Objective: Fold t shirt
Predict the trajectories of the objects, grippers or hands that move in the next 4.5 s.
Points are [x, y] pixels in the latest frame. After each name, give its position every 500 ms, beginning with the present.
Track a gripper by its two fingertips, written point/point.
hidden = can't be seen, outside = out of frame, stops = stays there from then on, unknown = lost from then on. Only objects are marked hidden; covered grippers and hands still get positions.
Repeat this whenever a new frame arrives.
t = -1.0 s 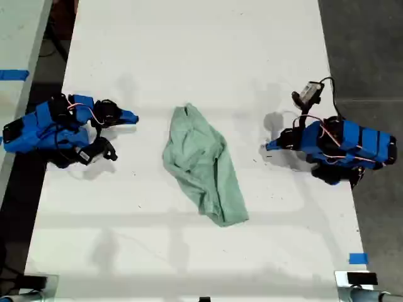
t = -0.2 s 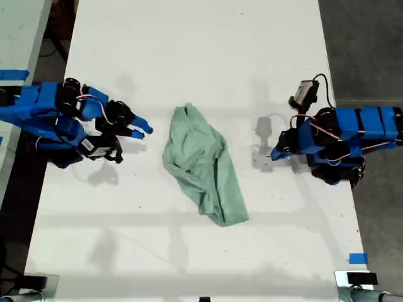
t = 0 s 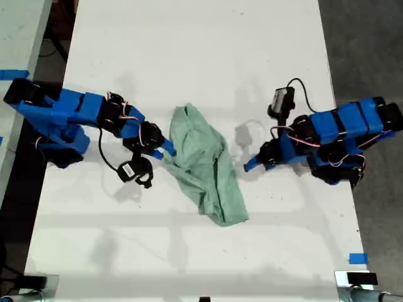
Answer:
green t-shirt: [204, 166] [204, 166] [204, 166] [204, 166] [204, 166] [205, 166] [205, 167] [204, 167] [199, 178] [188, 171]
robot's left gripper: [164, 155]/[170, 153] [185, 209]/[192, 208] [190, 202]/[198, 201] [191, 195]/[199, 194] [178, 205]/[183, 206] [178, 206]/[188, 206] [188, 201]/[198, 199] [191, 194]/[199, 193] [192, 202]/[192, 202] [190, 184]/[190, 184]
robot's right gripper: [267, 165]/[254, 164] [246, 197]/[228, 200] [243, 203]/[226, 205] [247, 204]/[230, 207] [248, 204]/[231, 207] [244, 201]/[236, 202] [237, 203]/[231, 204] [233, 205]/[231, 205] [228, 199]/[226, 199] [198, 164]/[196, 164]

